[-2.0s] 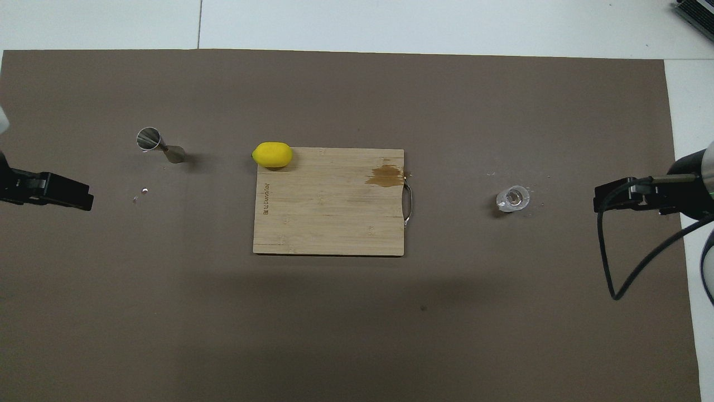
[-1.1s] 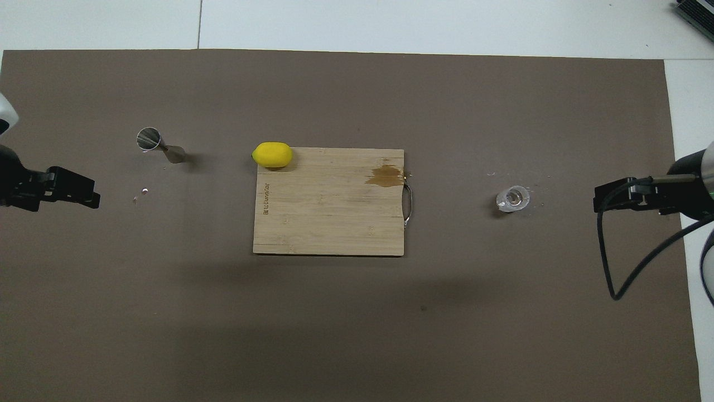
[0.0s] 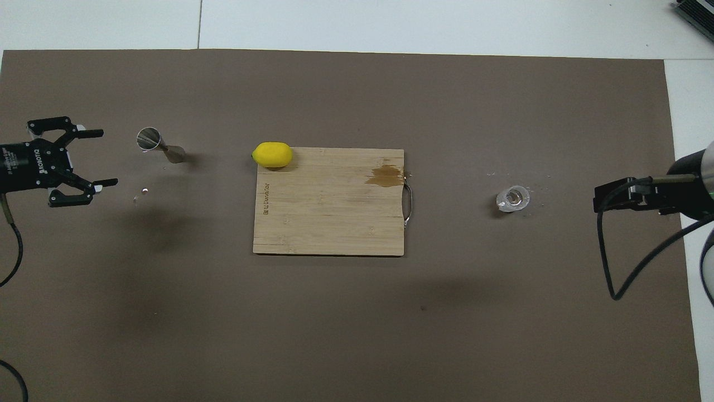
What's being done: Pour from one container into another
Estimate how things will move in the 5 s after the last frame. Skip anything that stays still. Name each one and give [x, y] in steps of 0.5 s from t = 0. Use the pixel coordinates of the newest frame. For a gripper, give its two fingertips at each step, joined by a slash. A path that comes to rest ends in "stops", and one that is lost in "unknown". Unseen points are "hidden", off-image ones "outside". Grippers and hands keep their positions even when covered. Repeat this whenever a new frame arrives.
metal jigger: [160, 145] [160, 145] [160, 145] [160, 145] [160, 145] [160, 143] [206, 115] [304, 124] [333, 141] [359, 157] [381, 172]
robot's left gripper: [100, 134]/[113, 179] [102, 134]/[121, 170] [127, 124]/[149, 155] [135, 122]/[158, 150] [139, 124]/[158, 148] [144, 127]/[157, 142] [184, 94]/[194, 115] [299, 105]/[309, 128] [362, 140]/[374, 161] [376, 151]/[387, 171] [379, 157]/[390, 176]

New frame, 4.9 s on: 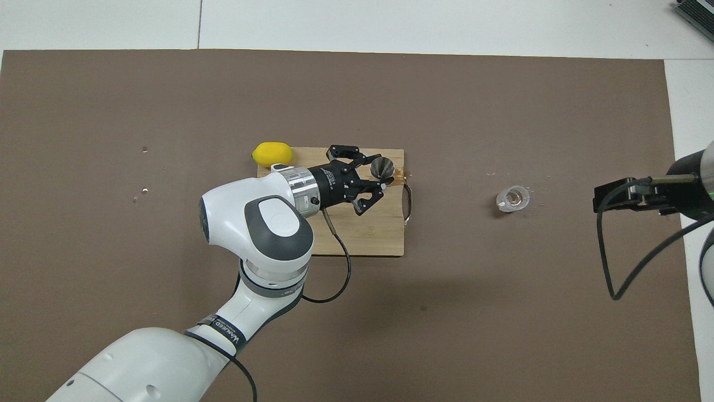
small clear glass: [512, 200] [512, 200] [512, 200] [512, 200] [512, 200] [512, 200] [512, 200] [512, 200] [512, 200] [510, 196] [503, 187]
robot's left gripper: [379, 156]/[390, 176] [376, 155]/[389, 178] [369, 135]/[391, 175] [310, 90]/[329, 140] [229, 85]/[230, 138] [165, 127]/[130, 163] [130, 187]/[73, 187] [113, 192]/[53, 191] [105, 190]/[45, 191] [99, 189]/[37, 190] [97, 189]/[36, 191]
robot's right gripper: [661, 207]/[599, 205] [661, 209]/[599, 199] [661, 212]/[599, 196] [646, 206]/[595, 172] [617, 191]/[586, 148] [586, 183]/[569, 140] [552, 190]/[543, 150] [538, 201]/[531, 163] [524, 207]/[519, 170] [512, 209]/[508, 172] [503, 201]/[501, 181]

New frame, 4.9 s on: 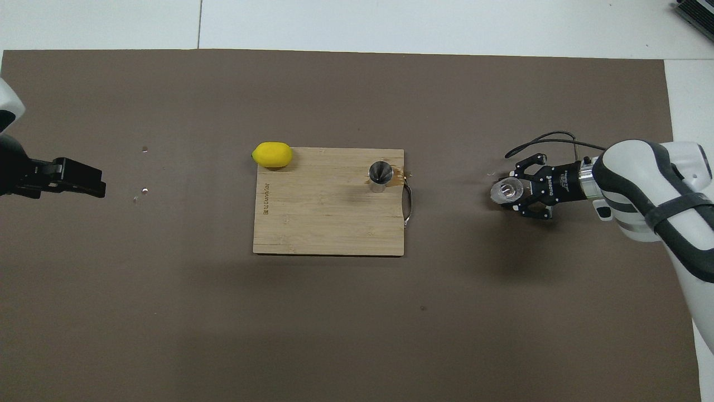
small clear glass: [507, 191] [490, 174] [460, 157] [432, 150] [406, 146] [397, 150] [400, 148] [400, 154] [396, 163] [395, 168] hidden
robot's right gripper: [504, 204]/[501, 179] [500, 194]/[498, 173] [458, 169]/[458, 148] [430, 160]/[429, 138] [410, 160]/[409, 137] [404, 164]/[400, 142] [412, 157]/[407, 134] [413, 161]/[405, 140] [414, 165]/[404, 144] stops

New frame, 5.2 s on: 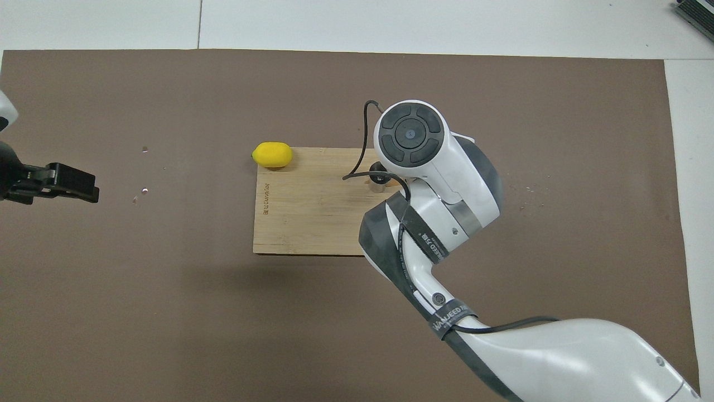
small clear glass: hidden hidden hidden [399, 168] [420, 154] [478, 156] [512, 172] [519, 185] [521, 190] stops
robot's right gripper: [417, 166]/[405, 146] [418, 169]/[405, 150] [417, 170]/[405, 150] [417, 172]/[407, 151] [431, 165]/[426, 142] [482, 167]/[478, 146] [512, 184]/[508, 163] [516, 195]/[512, 175] [519, 201]/[515, 181] [536, 200]/[530, 163] [565, 205]/[540, 171]

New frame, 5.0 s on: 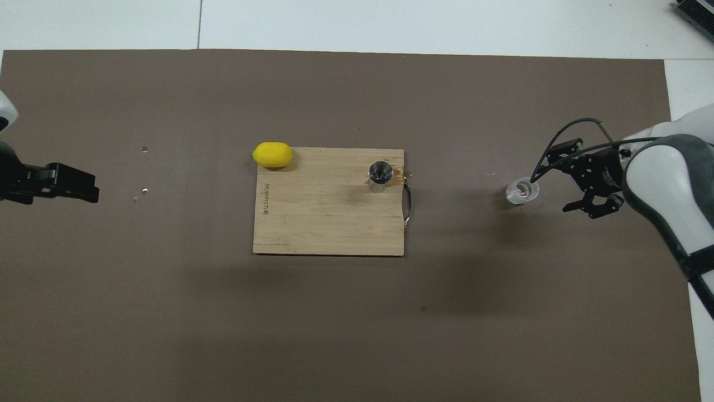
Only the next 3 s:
robot's right gripper: [565, 205]/[539, 172] [570, 201]/[528, 181] [612, 189]/[560, 173] [667, 188]/[607, 171] [675, 201]/[613, 190] [665, 202]/[603, 196] [666, 202]/[604, 196]

